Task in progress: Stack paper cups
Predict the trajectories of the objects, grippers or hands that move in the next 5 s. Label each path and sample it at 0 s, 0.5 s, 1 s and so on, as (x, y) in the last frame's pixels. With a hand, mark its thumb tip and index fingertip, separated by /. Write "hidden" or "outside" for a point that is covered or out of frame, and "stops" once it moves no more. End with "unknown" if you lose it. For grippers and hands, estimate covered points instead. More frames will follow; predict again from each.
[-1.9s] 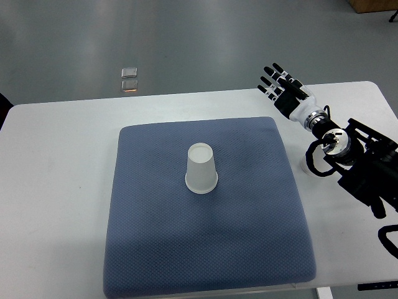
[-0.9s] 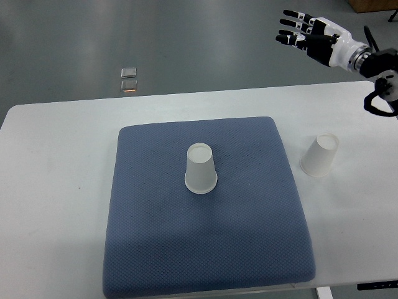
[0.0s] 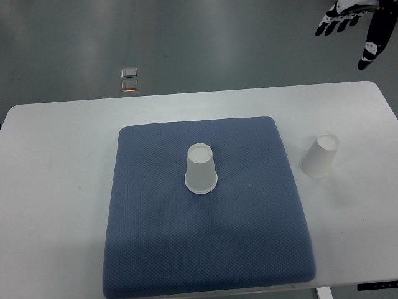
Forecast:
white paper cup: (320, 156) (320, 156) (320, 156) (320, 156) (320, 156) (320, 156) (322, 148) (339, 109) (323, 80) (267, 76) (199, 104)
five-fingered robot hand: (360, 69)/(317, 34) (374, 111)/(336, 78) (359, 130)/(329, 97) (344, 149)/(322, 116) (335, 158)/(315, 126) (329, 163)/(310, 133) (328, 151)/(315, 133) (347, 111)/(330, 94) (332, 82)/(310, 65) (275, 77)/(249, 59) (204, 105)/(179, 84)

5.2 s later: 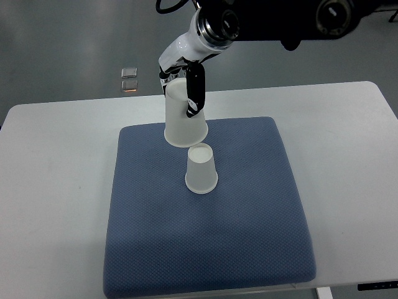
white paper cup: (185, 114) (189, 127) (200, 134) (202, 139) (204, 143) (205, 149) (202, 161) (201, 166) stops
five-fingered robot hand: (189, 116)/(165, 94) (193, 128)/(172, 109) (205, 135)/(185, 116) (207, 140)/(188, 122) (208, 145)/(190, 127) (211, 152)/(193, 134) (211, 153)/(192, 135) (209, 126)/(193, 106) (225, 76)/(218, 56) (251, 33)/(258, 21) (290, 61)/(278, 50)

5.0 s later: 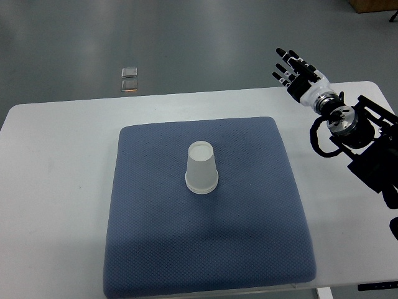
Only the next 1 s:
five-fingered robot hand: (290, 61)/(278, 50) (295, 67)/(284, 57) (276, 69)/(268, 52)

